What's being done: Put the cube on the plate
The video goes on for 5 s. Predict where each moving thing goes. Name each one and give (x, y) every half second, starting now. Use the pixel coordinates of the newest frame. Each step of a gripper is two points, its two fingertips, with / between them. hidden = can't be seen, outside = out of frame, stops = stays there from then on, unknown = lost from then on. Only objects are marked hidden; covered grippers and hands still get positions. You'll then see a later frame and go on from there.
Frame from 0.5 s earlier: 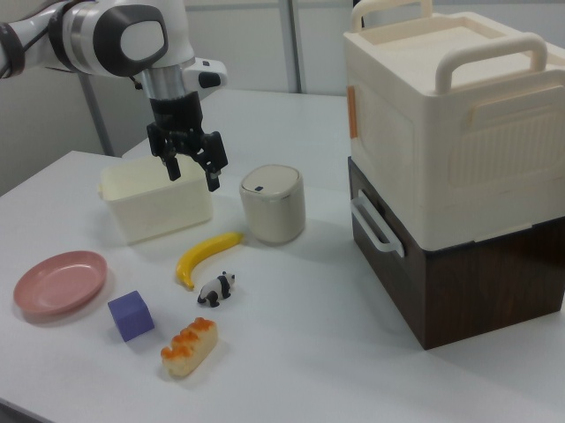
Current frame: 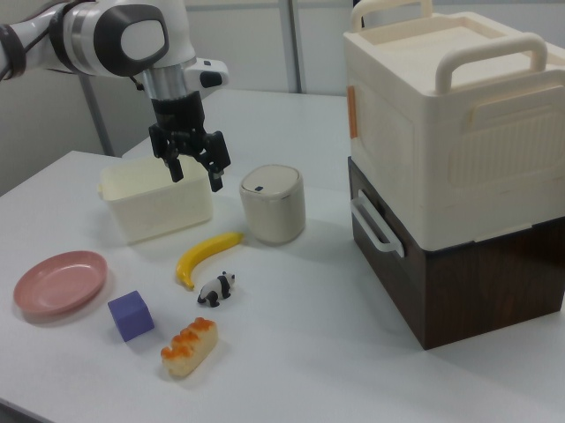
purple cube: (131, 315) (131, 315) (131, 315) (131, 315) (131, 315) (131, 315) (129, 296) (110, 284) (76, 278) (55, 274) (57, 273)
robot gripper: (177, 180)/(217, 189) (164, 207)/(200, 218) (151, 235)/(183, 247) (138, 262)/(166, 276) (131, 280)/(157, 295) (124, 298)/(147, 314) (123, 280)/(142, 295) (100, 267)/(121, 278) (60, 258)/(88, 264) (53, 238)/(86, 241) (100, 200)/(134, 204)

